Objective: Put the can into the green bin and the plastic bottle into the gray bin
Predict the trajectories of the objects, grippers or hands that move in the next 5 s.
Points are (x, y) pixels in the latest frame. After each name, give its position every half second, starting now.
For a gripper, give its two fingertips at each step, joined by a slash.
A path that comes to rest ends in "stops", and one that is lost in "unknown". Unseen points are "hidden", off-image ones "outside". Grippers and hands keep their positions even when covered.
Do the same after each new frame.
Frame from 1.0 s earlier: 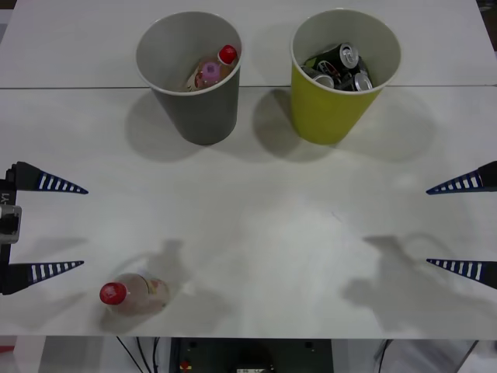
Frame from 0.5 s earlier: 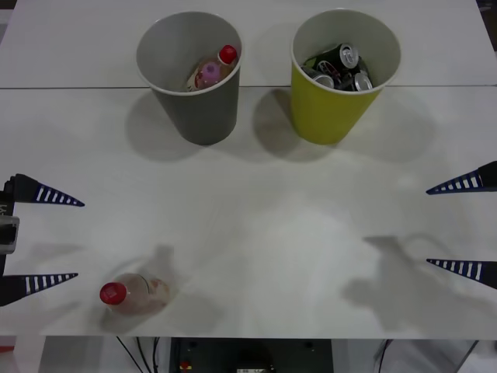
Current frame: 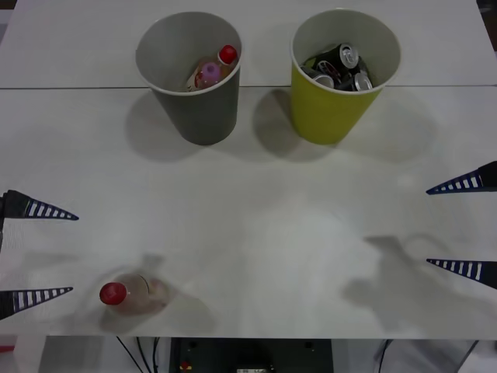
clear plastic bottle with red cap: (137, 295) (137, 295) (137, 295) (137, 295) (137, 295) (137, 295) (138, 293) (145, 284) (138, 274) (107, 240) (66, 188)
robot's left gripper: (68, 289)/(74, 225) (74, 318)/(81, 254) (85, 335)/(90, 271) (107, 331)/(108, 269) (129, 324)/(127, 263) (153, 318)/(147, 259) (162, 309)/(157, 258) (162, 290)/(161, 276) (157, 281)/(156, 267) (125, 244)/(124, 234) (88, 196)/(86, 188)

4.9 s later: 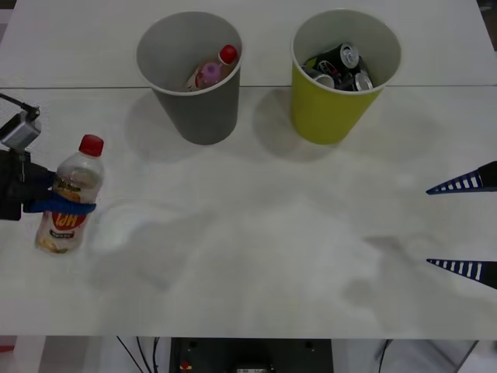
clear plastic bottle with red cap: (70, 197) (41, 129) (64, 69) (113, 35) (163, 16) (190, 34) (185, 55) (181, 57) stops
robot's left gripper: (93, 205)/(90, 197) (61, 130)/(54, 124) (77, 81)/(70, 72) (144, 25)/(135, 17) (194, 3)/outside (205, 7)/outside (179, 23)/outside (107, 69)/(83, 34) (60, 151)/(48, 100) (40, 215)/(41, 156) (45, 253)/(51, 191)

